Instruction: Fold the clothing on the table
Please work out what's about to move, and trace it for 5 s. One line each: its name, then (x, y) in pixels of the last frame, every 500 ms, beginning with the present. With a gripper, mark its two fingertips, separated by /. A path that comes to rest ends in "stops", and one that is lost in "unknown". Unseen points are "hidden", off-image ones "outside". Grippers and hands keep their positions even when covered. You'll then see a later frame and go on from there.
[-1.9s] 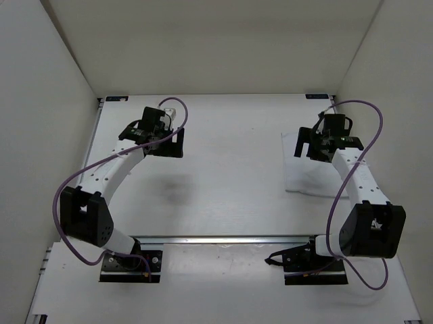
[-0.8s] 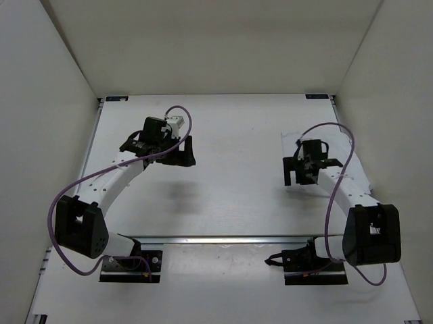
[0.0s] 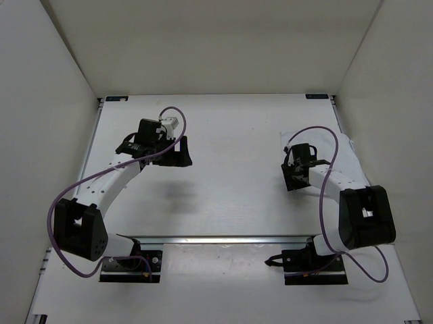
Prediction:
white cloth garment: (323, 165) (313, 169) (276, 162) (239, 155) (244, 161) (244, 162) (245, 163) (239, 136) (233, 105) (218, 144) (222, 173)
robot's left gripper: (172, 160)/(192, 161) (172, 156)/(192, 156) (167, 147)/(187, 147) (167, 133)/(188, 132) (211, 144)/(229, 151) (215, 156)/(230, 157) (229, 165)/(236, 165) (228, 142)/(229, 142) (196, 79)/(197, 80) (180, 102)/(181, 102) (172, 158)/(191, 154)
robot's right gripper: (292, 188)/(298, 186) (266, 170)/(266, 170) (228, 149)/(228, 149) (273, 138)/(273, 138) (277, 160)/(277, 160) (278, 163)/(279, 163) (278, 163)/(278, 163) (276, 146)/(276, 146) (278, 101)/(278, 100) (262, 116)/(263, 116) (250, 153)/(262, 155)

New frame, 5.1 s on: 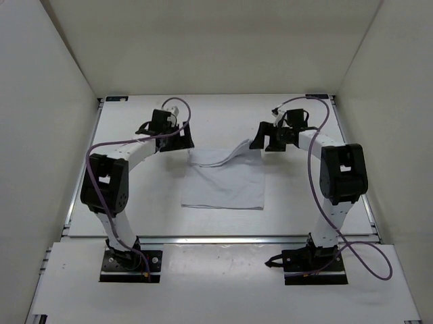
white cloth garment: (224, 178) (224, 178) (224, 178) (225, 176) (219, 164) (213, 155) (213, 155) (214, 159) (215, 177) stops
robot's left gripper: (174, 149)/(194, 146) (194, 156)/(195, 156) (185, 162)/(195, 161) (193, 155)/(195, 155) (190, 130)/(194, 122) (179, 138)/(185, 124) (192, 159)/(192, 159) (189, 173)/(189, 173) (188, 199)/(188, 199) (169, 173)/(184, 165) (182, 163)/(192, 158)
robot's right gripper: (250, 148)/(264, 150) (255, 149)/(257, 148) (246, 160)/(248, 160) (250, 146)/(254, 146) (250, 140)/(254, 140) (250, 146)/(253, 146) (238, 164)/(238, 164) (239, 175)/(239, 175) (247, 196)/(247, 196) (246, 157)/(258, 156) (244, 152)/(256, 154)

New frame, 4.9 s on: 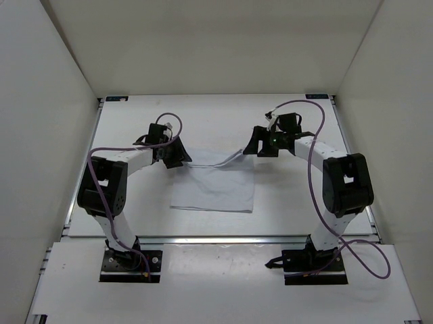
white cloth garment: (214, 181) (214, 180) (214, 179) (214, 177) (215, 175) (224, 151) (232, 124) (225, 158) (227, 153) stops
robot's left gripper: (181, 165)/(191, 160) (180, 157)/(189, 152) (182, 159)/(190, 155) (186, 155)/(187, 154) (186, 144)/(188, 144) (189, 149)/(191, 148) (185, 83)/(187, 83) (182, 170)/(184, 169) (189, 140)/(199, 137) (182, 136)/(199, 132) (196, 160)/(196, 160)
robot's right gripper: (245, 153)/(256, 155) (241, 145)/(251, 147) (237, 149)/(247, 151) (241, 152)/(241, 152) (248, 140)/(248, 140) (254, 144)/(254, 144) (278, 91)/(278, 91) (263, 174)/(263, 174) (254, 134)/(260, 135) (257, 133)/(271, 134) (254, 156)/(260, 156)

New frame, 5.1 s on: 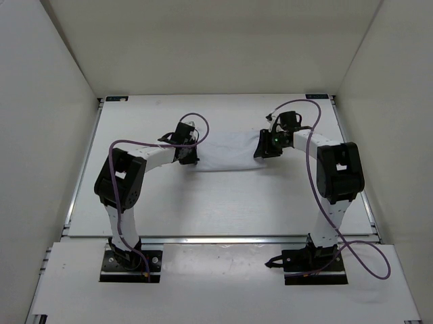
white cloth garment: (227, 151) (229, 158) (233, 166) (233, 167) (232, 167) (241, 159) (239, 163) (231, 166) (227, 167) stops
robot's left gripper: (195, 162)/(195, 162) (192, 170)/(192, 170) (183, 170)/(191, 169) (195, 173)/(196, 173) (196, 173)/(196, 173) (218, 170)/(218, 170) (225, 169)/(225, 169) (209, 164)/(216, 161) (207, 148)/(212, 146) (216, 182)/(216, 182) (206, 172)/(220, 171)
robot's right gripper: (255, 157)/(259, 157) (258, 165)/(260, 165) (258, 171)/(269, 172) (265, 171)/(275, 173) (265, 174)/(265, 174) (262, 144)/(262, 144) (225, 165)/(225, 165) (235, 154)/(248, 153) (238, 164)/(238, 164) (239, 170)/(239, 170) (240, 147)/(248, 147)

